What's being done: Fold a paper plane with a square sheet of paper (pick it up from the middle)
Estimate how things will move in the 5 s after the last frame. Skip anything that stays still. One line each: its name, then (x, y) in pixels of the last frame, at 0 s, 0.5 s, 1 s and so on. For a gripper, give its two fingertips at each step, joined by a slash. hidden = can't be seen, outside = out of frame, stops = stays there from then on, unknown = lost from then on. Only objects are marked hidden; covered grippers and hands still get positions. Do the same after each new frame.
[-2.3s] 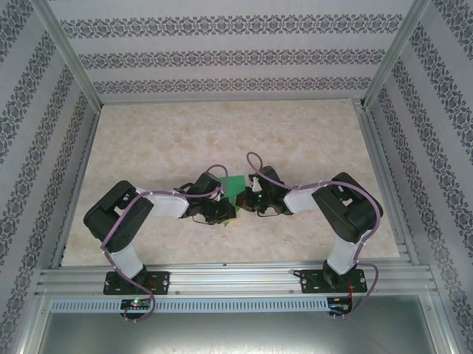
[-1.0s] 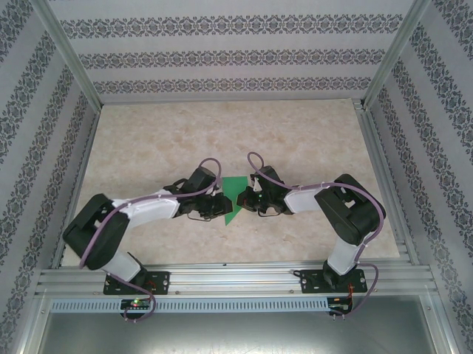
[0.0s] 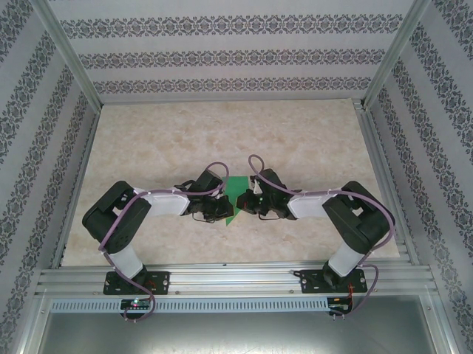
robot's left gripper: (231, 215)/(233, 215) (230, 214)/(231, 214) (228, 214)/(230, 214) (224, 208)/(227, 208) (222, 205)/(225, 205) (221, 206)/(226, 205) (221, 206)/(231, 207) (218, 210)/(230, 212) (223, 214)/(236, 219) stops
robot's right gripper: (237, 205)/(237, 205) (244, 200)/(245, 201) (252, 193)/(253, 194) (253, 190)/(259, 194) (244, 194)/(251, 199) (237, 190)/(243, 194) (233, 187)/(238, 189) (237, 186)/(238, 186) (240, 194)/(242, 196) (233, 184)/(237, 186) (232, 186)/(233, 186)

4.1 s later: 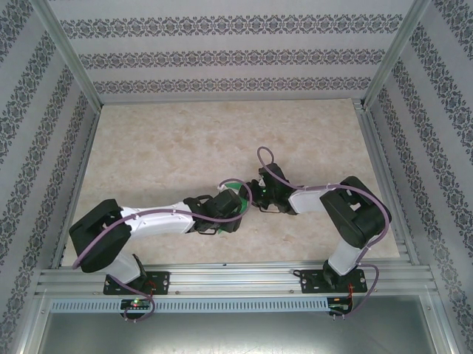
robot's left gripper: (223, 215)/(236, 220) (224, 214)/(237, 220) (222, 215)/(235, 220) (222, 216)/(232, 221) (222, 217)/(229, 220) (223, 217)/(228, 219) (223, 218)/(227, 219) (223, 215)/(226, 216) stops
robot's right gripper: (240, 193)/(243, 196) (231, 183)/(235, 186) (233, 186)/(233, 186) (237, 187)/(237, 187) (236, 186)/(239, 188) (236, 184)/(242, 188) (247, 183)/(255, 187) (244, 195)/(252, 197) (232, 198)/(234, 198) (227, 197)/(228, 197) (226, 199)/(228, 200)

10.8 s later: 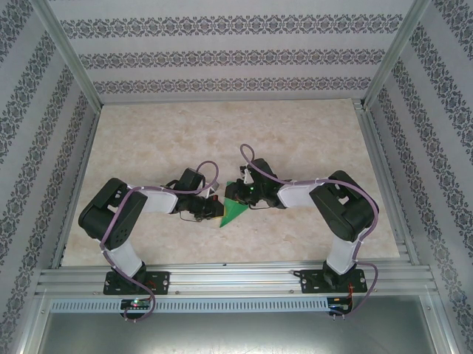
robot's left gripper: (225, 215)/(226, 215) (225, 215)/(226, 215) (224, 218)/(226, 218) (224, 219)/(225, 218) (227, 224)/(227, 224) (224, 227)/(226, 227) (220, 214)/(224, 213) (229, 212)/(232, 211) (231, 217)/(235, 216) (234, 220)/(237, 219) (231, 232)/(233, 231)

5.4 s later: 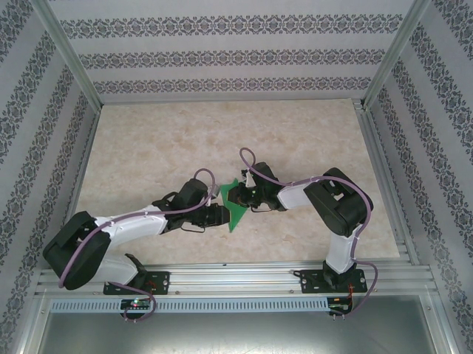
robot's left gripper: (226, 220)/(231, 219) (226, 223)/(232, 222) (229, 221)/(233, 220) (231, 221)/(231, 221) (229, 221)/(229, 221) (216, 229)/(220, 229) (228, 216)/(232, 215) (233, 220)/(237, 220) (231, 223)/(234, 223) (228, 227)/(231, 226) (227, 230)/(229, 229)

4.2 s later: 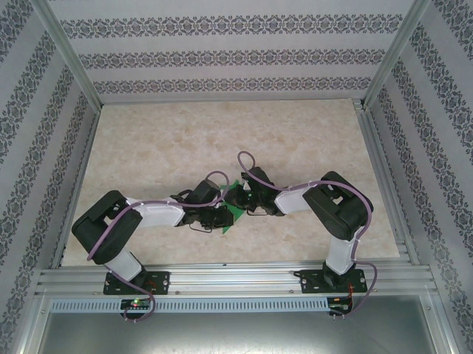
robot's left gripper: (230, 224)/(233, 224) (227, 229)/(230, 228) (217, 239)/(220, 239) (216, 224)/(219, 224) (228, 220)/(231, 219) (228, 224)/(228, 224) stops
robot's right gripper: (227, 200)/(229, 201) (228, 200)/(229, 201) (227, 200)/(229, 201) (228, 199)/(229, 200) (227, 199)/(229, 200) (232, 198)/(235, 199) (238, 189)/(239, 189) (232, 204)/(232, 204) (230, 210)/(230, 210) (230, 208)/(231, 208) (238, 192)/(238, 193)

